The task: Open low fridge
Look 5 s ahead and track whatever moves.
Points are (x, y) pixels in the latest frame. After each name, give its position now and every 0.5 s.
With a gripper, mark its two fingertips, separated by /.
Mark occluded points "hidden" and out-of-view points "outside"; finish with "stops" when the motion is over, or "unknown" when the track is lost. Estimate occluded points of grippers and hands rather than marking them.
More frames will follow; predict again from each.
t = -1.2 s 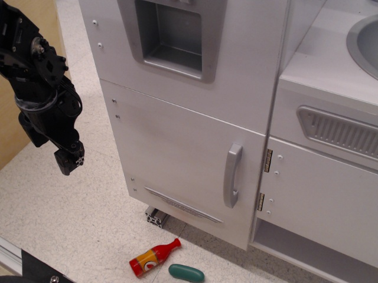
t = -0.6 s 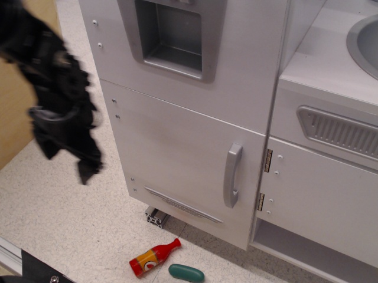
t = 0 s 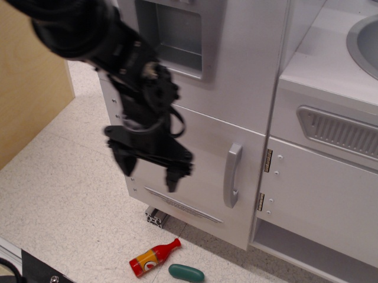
white lower fridge door: (184, 164) (184, 164) (184, 164) (183, 166) (178, 172) (175, 175) (175, 175) (175, 175) (172, 176) (153, 186) (136, 193)
black robot gripper: (128, 175)/(172, 191) (184, 170)/(225, 187) (209, 174)/(244, 191) (211, 183)/(233, 194) (194, 194)/(209, 203) (155, 173)/(186, 192) (174, 145)/(215, 163) (206, 139)/(248, 155) (220, 152)/(260, 169) (184, 175)/(221, 195) (152, 189)/(188, 210)

